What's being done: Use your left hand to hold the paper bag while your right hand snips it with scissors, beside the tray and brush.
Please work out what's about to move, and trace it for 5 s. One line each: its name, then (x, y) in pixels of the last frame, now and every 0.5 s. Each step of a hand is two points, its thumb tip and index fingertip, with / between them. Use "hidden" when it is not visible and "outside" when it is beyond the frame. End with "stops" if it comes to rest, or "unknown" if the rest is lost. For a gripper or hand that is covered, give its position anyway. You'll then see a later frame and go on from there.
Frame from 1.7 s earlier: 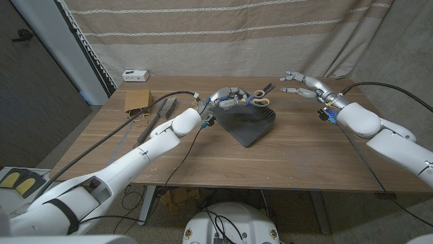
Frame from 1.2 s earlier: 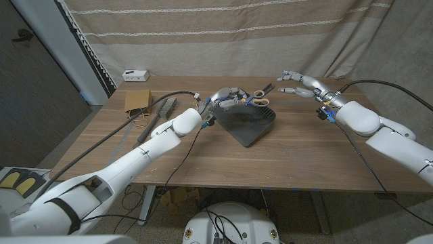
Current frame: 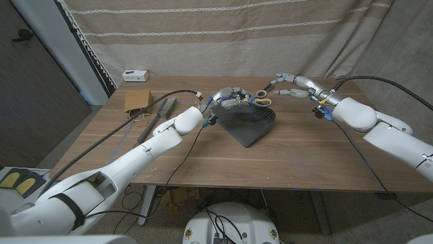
right robot hand: (273, 92)/(271, 83) (270, 93)/(269, 84) (268, 94)/(266, 86) (266, 96)/(265, 87) (265, 98)/(263, 88) (263, 99)/(260, 91) (261, 100)/(260, 91) stops

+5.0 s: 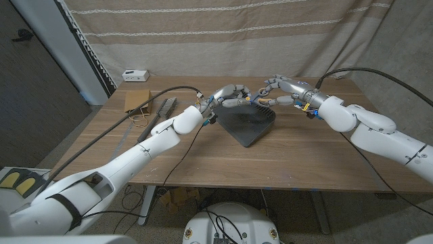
robot's right hand: (263, 96) (262, 98) (262, 98) (262, 100) (262, 101) (261, 101) (261, 101) (258, 101) (258, 102) stops

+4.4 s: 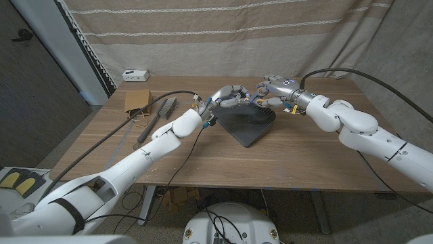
left robot hand: (246, 102)/(248, 96) (245, 102)/(247, 96) (245, 102)/(247, 96) (245, 102)/(246, 96) (245, 102)/(246, 96) (244, 100)/(246, 95) (244, 94)/(246, 91) (243, 88)/(244, 83) (241, 86)/(240, 80) (237, 82)/(233, 76) (231, 78)/(225, 72)
right robot hand: (257, 103)/(259, 91) (257, 103)/(259, 93) (256, 102)/(259, 94) (256, 103)/(259, 94) (256, 103)/(259, 95) (257, 104)/(260, 96) (259, 105)/(261, 97) (260, 106)/(263, 97) (262, 105)/(265, 96) (264, 103)/(267, 95) (267, 102)/(269, 94)

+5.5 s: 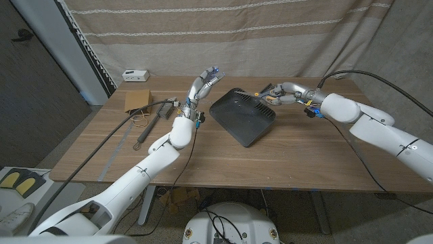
grey and orange scissors: (261, 96) (263, 90) (265, 85) (266, 79) (267, 74) (269, 70) (270, 68) stops
right robot hand: (269, 101)/(271, 93) (271, 98)/(271, 94) (273, 94)/(272, 95) (274, 91)/(272, 95) (275, 86)/(271, 92) (276, 83)/(270, 89) (276, 80)/(269, 85) (277, 78)/(270, 83) stops

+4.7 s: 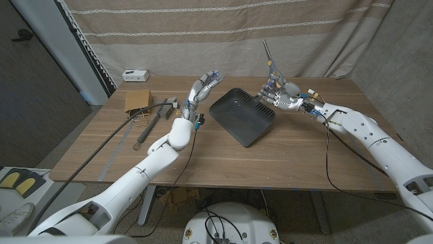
grey and orange scissors: (271, 67) (273, 66) (276, 65) (278, 65) stops
right robot hand: (277, 77)/(269, 83) (278, 75)/(270, 82) (279, 72)/(271, 81) (280, 70)/(270, 80) (281, 69)/(270, 79) (282, 68)/(269, 78) stops

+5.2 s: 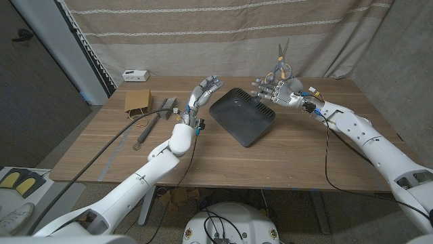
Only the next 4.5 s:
grey and orange scissors: (280, 64) (279, 65) (279, 67) (279, 69) (278, 72) (278, 77) (278, 83) (278, 89) stops
left robot hand: (223, 83)/(216, 77) (221, 82)/(214, 76) (216, 79)/(208, 73) (213, 78)/(203, 72) (211, 76)/(201, 69) (209, 75)/(198, 68) (206, 75)/(195, 68) (204, 75)/(193, 68) (201, 75)/(189, 69) (197, 76)/(185, 69)
right robot hand: (284, 68)/(269, 79) (284, 68)/(268, 79) (284, 70)/(268, 81) (284, 72)/(269, 84) (283, 75)/(269, 86) (283, 79)/(269, 91) (283, 85)/(270, 97) (282, 90)/(269, 102) (282, 91)/(269, 103) (281, 93)/(268, 105)

